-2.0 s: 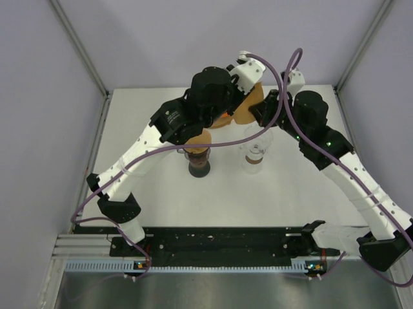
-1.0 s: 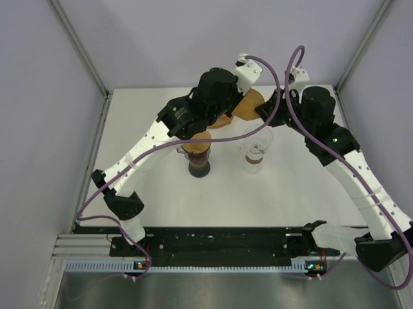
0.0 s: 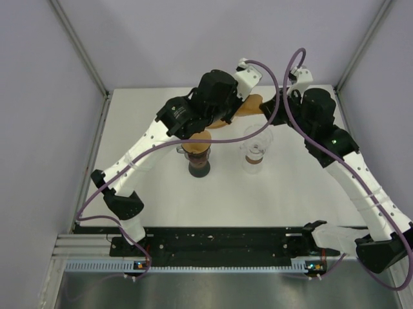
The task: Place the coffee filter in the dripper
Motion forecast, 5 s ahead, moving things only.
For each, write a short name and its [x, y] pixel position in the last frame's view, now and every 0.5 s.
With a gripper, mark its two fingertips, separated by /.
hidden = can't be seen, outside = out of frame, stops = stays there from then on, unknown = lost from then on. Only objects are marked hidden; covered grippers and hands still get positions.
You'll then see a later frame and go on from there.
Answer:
brown paper coffee filter: [248, 106] [250, 117] [259, 122] [257, 133] stops
robot's left gripper: [234, 104]/[234, 104] [230, 101]/[240, 110] [226, 98]/[243, 113] [222, 109]/[238, 122] [224, 114]/[239, 126] [227, 114]/[240, 123] [234, 122]/[242, 128] [237, 128]/[242, 131] [237, 132]/[243, 135] [238, 133]/[243, 136] [237, 131]/[247, 137]
robot's right gripper: [262, 104]/[262, 104] [264, 111]/[264, 111] [272, 117]/[272, 117] [270, 129]/[270, 129] [269, 130]/[276, 130] [275, 116]/[278, 115] [272, 122]/[280, 121] [270, 131]/[277, 131] [271, 135]/[278, 134] [269, 136]/[277, 135] [270, 125]/[279, 123]

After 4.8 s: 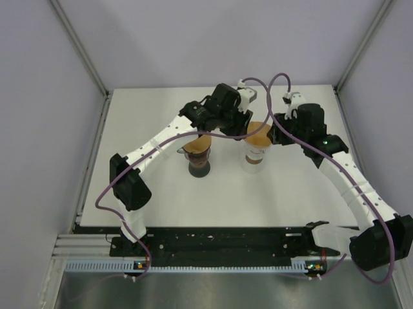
robot's left gripper: [238, 132]/[246, 137] [236, 128]/[245, 133] [232, 129]/[243, 131] [237, 135]/[245, 136] [239, 137]/[246, 137] [237, 133]/[246, 134] [241, 135]/[245, 135] [241, 134]/[246, 135] [239, 134]/[246, 135] [232, 122]/[245, 127] [142, 96]/[165, 98]
robot's right gripper: [269, 133]/[278, 132] [273, 118]/[273, 118] [260, 137]/[260, 137] [256, 144]/[256, 144] [253, 143]/[253, 143] [252, 142]/[252, 142] [252, 142]/[252, 142] [254, 131]/[254, 131] [265, 118]/[265, 118] [289, 107]/[310, 107] [305, 124]/[331, 129]

